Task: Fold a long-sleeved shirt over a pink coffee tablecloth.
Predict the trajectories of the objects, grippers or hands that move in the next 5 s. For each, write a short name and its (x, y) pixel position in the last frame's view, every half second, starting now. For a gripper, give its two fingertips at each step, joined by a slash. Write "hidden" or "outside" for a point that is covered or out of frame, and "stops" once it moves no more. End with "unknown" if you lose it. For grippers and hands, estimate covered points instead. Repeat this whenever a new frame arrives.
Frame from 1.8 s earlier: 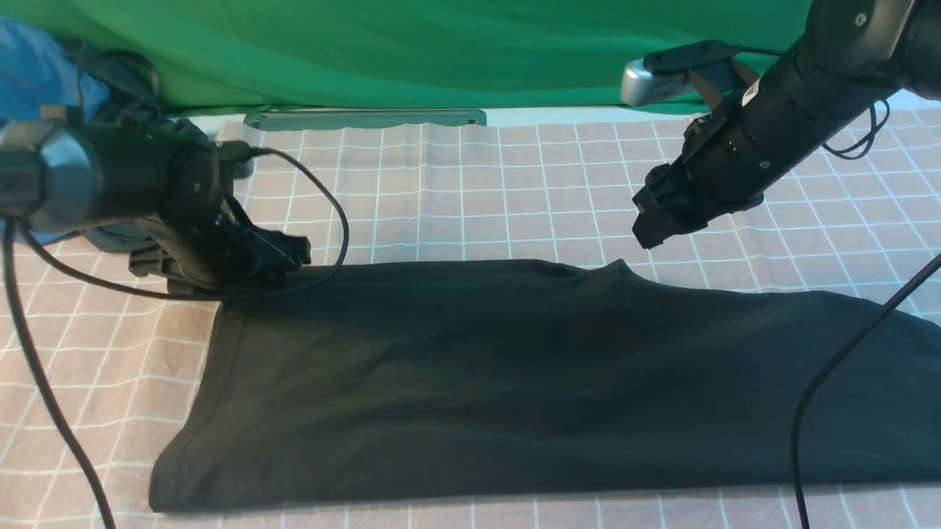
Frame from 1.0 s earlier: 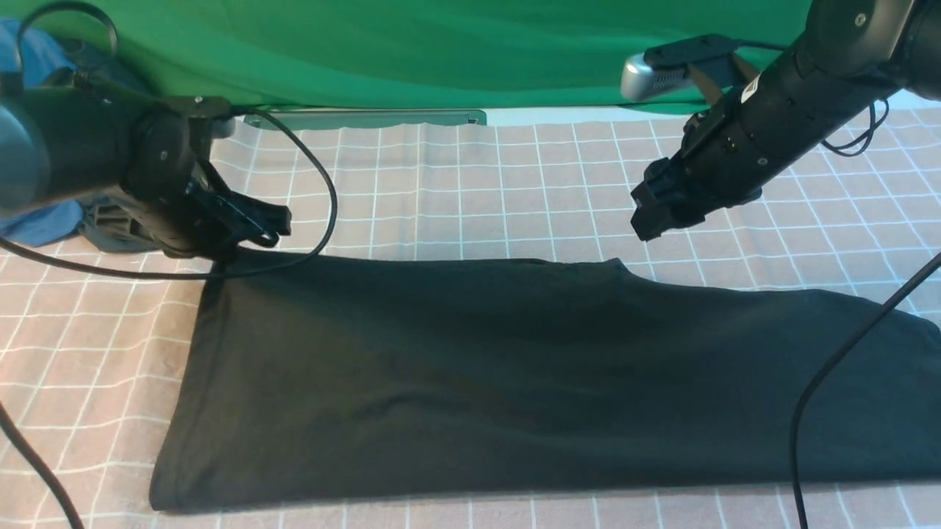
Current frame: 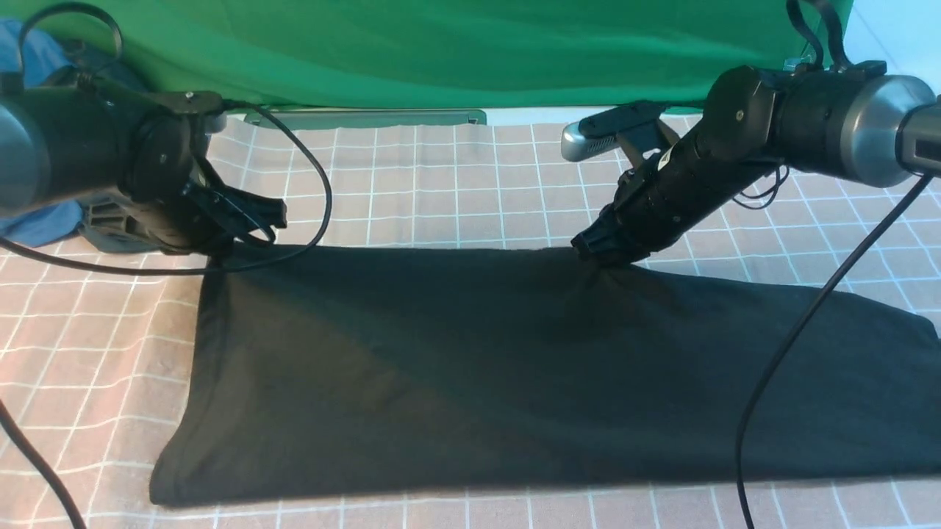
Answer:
dark long-sleeved shirt: (525, 372) (522, 354) (525, 363) (525, 363) (525, 363) (525, 363) (529, 363) (551, 358) (550, 347) (454, 354) (412, 365)
robot's left gripper: (218, 241)/(222, 241) (213, 236)/(217, 236) (182, 188)/(214, 185) (331, 434)/(332, 433) (319, 431)/(321, 430) (333, 411)/(335, 410) (304, 369)/(306, 369) (276, 375)/(277, 375) (267, 372)/(269, 372) (169, 312)/(171, 312) (2, 384)/(4, 383)
robot's right gripper: (593, 243)/(599, 241) (593, 215)/(601, 212) (606, 204)/(638, 188) (611, 375)/(614, 374) (694, 406)/(698, 404) (909, 318)/outside (887, 359)/outside outside (764, 149)/(776, 149) (421, 201)/(433, 201) (254, 289)/(267, 288)

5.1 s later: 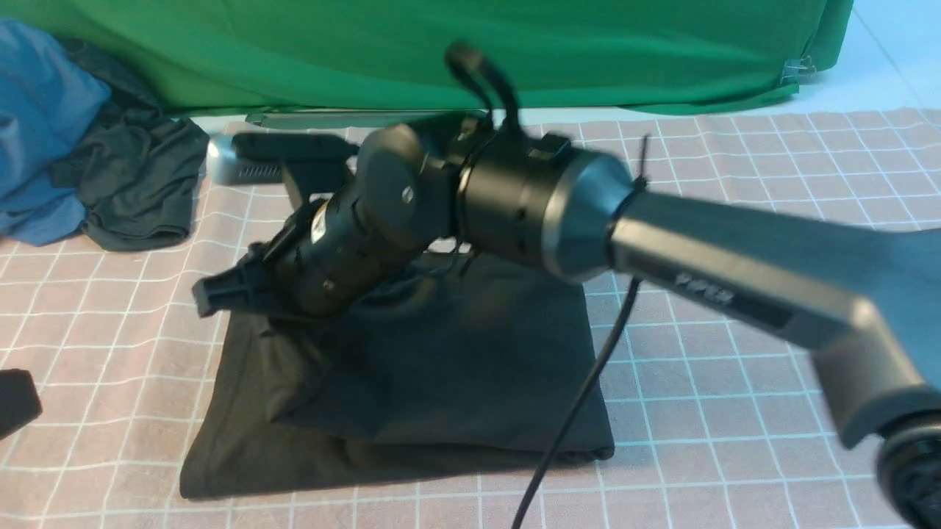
dark long-sleeved shirt: (406, 367) (400, 370) (400, 370) (400, 370) (400, 370) (400, 370) (400, 370) (415, 358) (434, 342) (458, 321) (466, 314)
robot's left gripper: outside/(1, 390) (2, 395)/(4, 395) (135, 351)/(137, 351) (288, 336)/(290, 336) (229, 396)/(231, 395) (204, 345)/(206, 345) (228, 372)/(230, 371) (202, 381)/(204, 380) (202, 383)/(204, 383) (202, 382)/(204, 381) (187, 359)/(189, 358)
robot's right gripper: (238, 304)/(253, 302) (211, 317)/(262, 308) (536, 103)/(540, 102) (672, 242)/(675, 240) (692, 233)/(695, 230) (649, 192)/(667, 183) (540, 207)/(589, 192) (520, 246)/(543, 242) (556, 210)/(563, 210) (600, 176)/(637, 174) outside

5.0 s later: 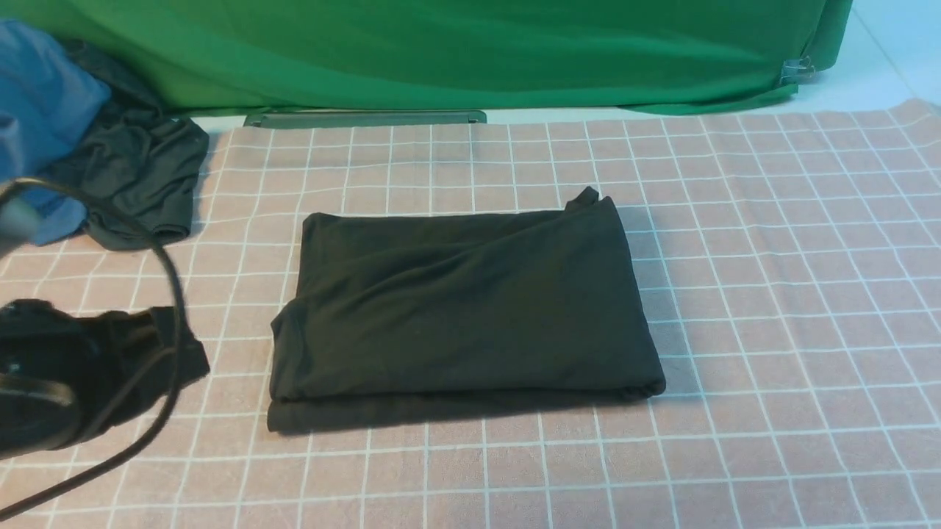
robot's left gripper: (187, 359)/(189, 358) (26, 321)/(28, 321) outside outside outside (52, 453)/(54, 453) stops

